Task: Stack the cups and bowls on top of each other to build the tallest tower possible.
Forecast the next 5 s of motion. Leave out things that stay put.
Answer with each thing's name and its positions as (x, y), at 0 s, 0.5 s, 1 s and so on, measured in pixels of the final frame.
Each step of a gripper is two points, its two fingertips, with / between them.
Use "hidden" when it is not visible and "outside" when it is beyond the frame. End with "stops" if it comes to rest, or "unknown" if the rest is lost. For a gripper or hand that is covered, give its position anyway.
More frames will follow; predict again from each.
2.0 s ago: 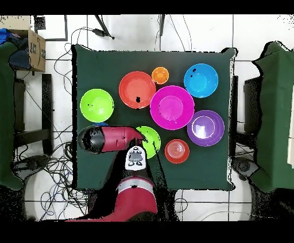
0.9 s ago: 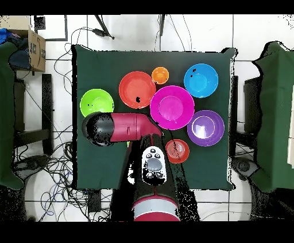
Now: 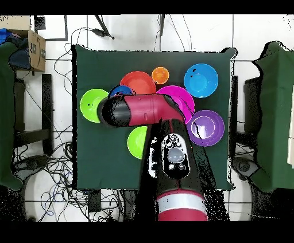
dark blue bowl: (122, 98) (139, 82) (135, 77) (127, 76) (123, 75) (123, 71) (130, 62) (146, 52) (177, 39) (185, 44) (178, 53)
gripper: (141, 89)/(141, 89) (149, 80)/(149, 80) (140, 77)/(140, 77) (136, 79)/(136, 79) (136, 73)/(136, 73) (140, 65)/(140, 65) (151, 58)/(151, 58) (176, 47)/(176, 47) (200, 41)/(200, 41) (195, 50)/(195, 50) (189, 57)/(189, 57)

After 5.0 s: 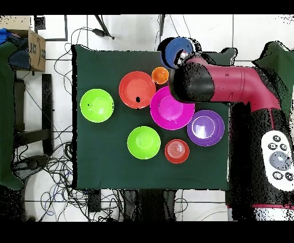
dark blue bowl: (179, 53) (175, 55) (172, 52) (163, 53) (159, 55) (157, 61) (159, 70) (163, 73) (162, 76) (159, 78) (155, 79)
gripper: (192, 54)/(192, 54) (188, 57)/(188, 57) (186, 53)/(186, 53) (176, 53)/(176, 53) (171, 55)/(171, 55) (169, 59)/(169, 59) (171, 70)/(171, 70) (174, 74)/(174, 74) (173, 76)/(173, 76) (169, 79)/(169, 79) (165, 79)/(165, 79)

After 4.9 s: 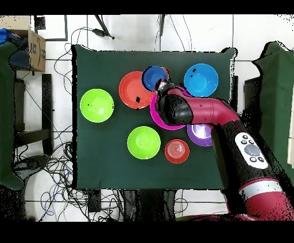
dark blue bowl: (155, 79) (154, 78) (154, 78) (154, 77) (155, 76) (156, 76) (157, 77) (160, 78) (162, 78) (165, 80) (167, 80)
gripper: (165, 79)/(165, 79) (166, 78)/(166, 78) (165, 79)/(165, 79) (165, 78)/(165, 78) (166, 76)/(166, 76) (167, 77)/(167, 77) (168, 77)/(168, 77) (170, 79)/(170, 79) (171, 82)/(171, 82) (174, 82)/(174, 82) (176, 82)/(176, 82)

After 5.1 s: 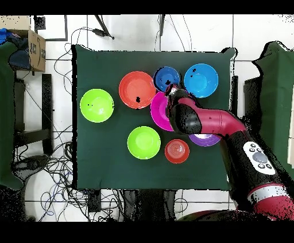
dark blue bowl: (167, 80) (165, 79) (161, 78) (157, 77) (156, 77) (155, 77) (156, 77) (158, 77) (159, 78) (160, 78) (163, 75)
gripper: (176, 82)/(176, 82) (175, 81)/(175, 81) (169, 81)/(169, 81) (166, 80)/(166, 80) (164, 80)/(164, 80) (164, 80)/(164, 80) (164, 80)/(164, 80) (167, 81)/(167, 81) (169, 81)/(169, 81) stops

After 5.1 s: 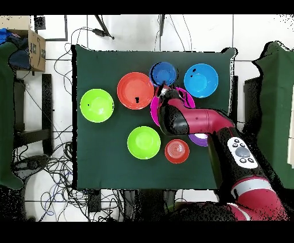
gripper: (167, 80)/(170, 82) (165, 80)/(173, 83) (165, 80)/(174, 83) (168, 77)/(177, 81) (171, 71)/(180, 76) (148, 78)/(157, 82) (131, 90)/(141, 93) (135, 95)/(145, 99) (145, 108)/(155, 112) (169, 130)/(179, 136) (192, 139)/(200, 146)

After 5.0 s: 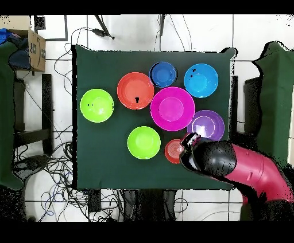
gripper: (192, 139)/(200, 146) (186, 146)/(194, 152) (179, 156)/(187, 161) (177, 156)/(186, 160) (173, 159)/(182, 163) (171, 165)/(179, 168) (173, 168)/(181, 171) (176, 169)/(184, 171) (177, 167)/(185, 170) (179, 168)/(186, 171) (181, 167)/(188, 170)

